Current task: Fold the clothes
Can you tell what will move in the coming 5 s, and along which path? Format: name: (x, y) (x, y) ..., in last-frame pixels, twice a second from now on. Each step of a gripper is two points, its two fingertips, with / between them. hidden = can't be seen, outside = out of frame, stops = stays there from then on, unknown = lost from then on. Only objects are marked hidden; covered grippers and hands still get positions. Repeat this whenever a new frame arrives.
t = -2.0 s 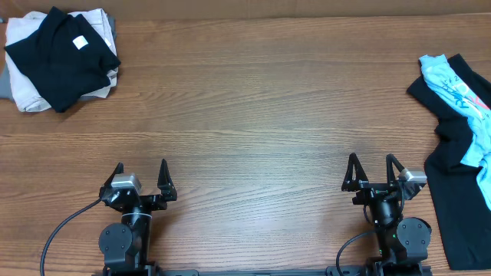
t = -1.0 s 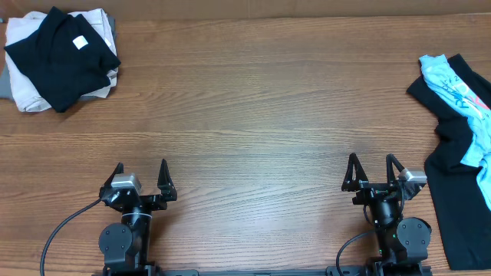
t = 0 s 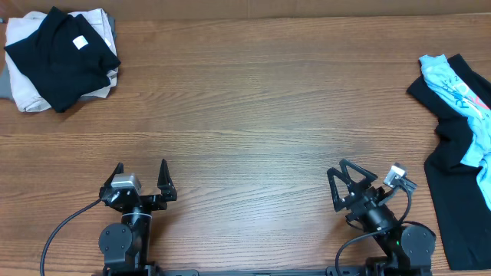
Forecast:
light blue printed t-shirt: (468, 115) (468, 115) (468, 115) (468, 115) (468, 115) (468, 115) (468, 115) (469, 115) (472, 101) (449, 83) (338, 92)
robot's right gripper: (329, 170)/(342, 160) (348, 152)/(372, 137) (399, 44)/(443, 58) (427, 34)/(469, 46) (420, 75)/(453, 80) (429, 79)/(456, 83) (433, 79)/(447, 81) (449, 79)/(449, 79) outside outside outside

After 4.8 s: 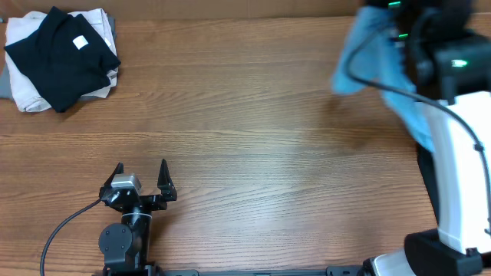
light blue printed t-shirt: (399, 83) (247, 105) (238, 108) (230, 110) stops
robot's left gripper: (123, 165)/(163, 160) (123, 165)/(163, 160) (123, 165)/(163, 160) (123, 165)/(163, 160) (140, 154)/(179, 161) (144, 143)/(185, 154) (148, 140)/(183, 134) (146, 156)/(179, 142) (158, 137)/(192, 129) (161, 144)/(194, 137) (164, 142)/(186, 138)
robot's right gripper: outside (195, 58)/(197, 58) (200, 56)/(234, 56) (325, 53)/(356, 71) (349, 66)/(381, 87) stops

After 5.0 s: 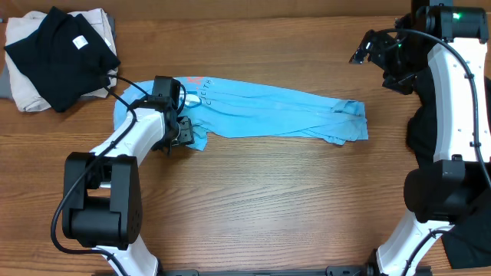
light blue printed t-shirt: (230, 110) (230, 110) (230, 111) (236, 113) (238, 112) (240, 114) stops
robot's left gripper: (164, 142)/(186, 138) (171, 140)/(180, 138) (176, 143)/(176, 143) (167, 139)/(167, 139) (158, 141)/(158, 141) (143, 135)/(143, 134) (141, 140)/(141, 140) stops
robot's right gripper: (350, 64)/(382, 84) (350, 64)/(382, 84) (350, 64)/(382, 84) (351, 57)/(383, 77) (349, 85)/(382, 105) (317, 100)/(351, 117) (309, 95)/(341, 109) (331, 95)/(360, 105) (332, 105)/(350, 111) (332, 110)/(346, 115) (338, 110)/(340, 111)

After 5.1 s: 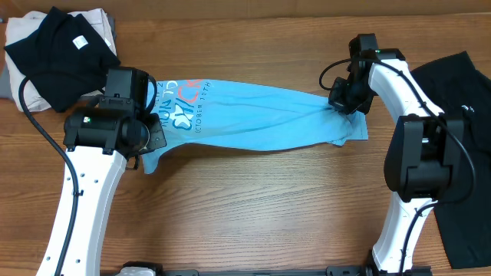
light blue printed t-shirt: (241, 117) (241, 117) (241, 115) (223, 138) (228, 172) (239, 153) (250, 134) (257, 122) stops
robot's left gripper: (143, 140)/(143, 140) (143, 139)/(143, 139) (126, 123)/(126, 123) (64, 162)/(64, 162) (33, 134)/(33, 134) (142, 18)/(143, 18) (149, 27)/(184, 18) (124, 35)/(167, 25) (162, 75)/(197, 70) (166, 95)/(195, 95) (169, 97)/(194, 97)
robot's right gripper: (339, 111)/(339, 111) (342, 112)/(342, 112) (364, 78)/(364, 78) (415, 78)/(415, 78) (478, 63)/(478, 63) (390, 12)/(391, 12) (370, 10)/(397, 28) (379, 22)/(413, 41) (367, 49)/(401, 68) stops

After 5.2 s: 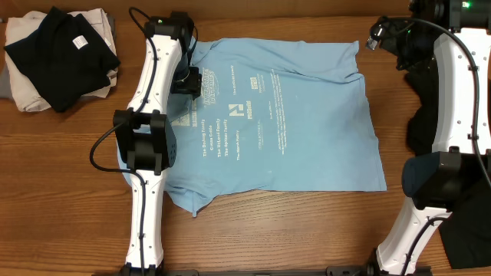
robot's left gripper: (170, 97)/(193, 98) (172, 97)/(192, 98) (176, 99)/(193, 100) (184, 99)/(184, 99) (161, 97)/(161, 97) (113, 95)/(122, 94) (85, 70)/(123, 63) (88, 30)/(110, 23) (168, 93)/(168, 93) (162, 118)/(163, 118) (151, 119)/(151, 119)
robot's right gripper: (366, 49)/(402, 67) (367, 47)/(402, 65) (367, 44)/(402, 62) (367, 45)/(402, 62) (367, 44)/(402, 61) (363, 50)/(398, 66) (360, 63)/(394, 79) (369, 66)/(406, 86) (368, 70)/(405, 90) (369, 66)/(405, 86) (369, 65)/(405, 85)

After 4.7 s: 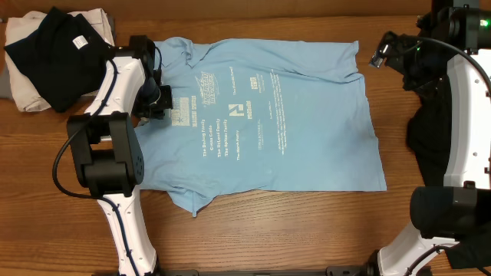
robot's left gripper: (161, 117)/(161, 117) (144, 126)/(145, 126) (122, 131)/(122, 131) (88, 90)/(110, 82) (92, 106)/(134, 87) (128, 178)/(170, 163) (161, 217)/(195, 202) (152, 219)/(178, 205) (158, 217)/(182, 205) (179, 206)/(179, 206) (171, 212)/(171, 212)
robot's right gripper: (369, 65)/(406, 85) (369, 65)/(405, 85) (369, 66)/(406, 86) (375, 67)/(412, 88) (383, 76)/(422, 100) (393, 72)/(434, 97) (398, 64)/(439, 89) (396, 65)/(438, 89) (393, 69)/(434, 92) (388, 76)/(426, 98) (377, 129)/(408, 151)

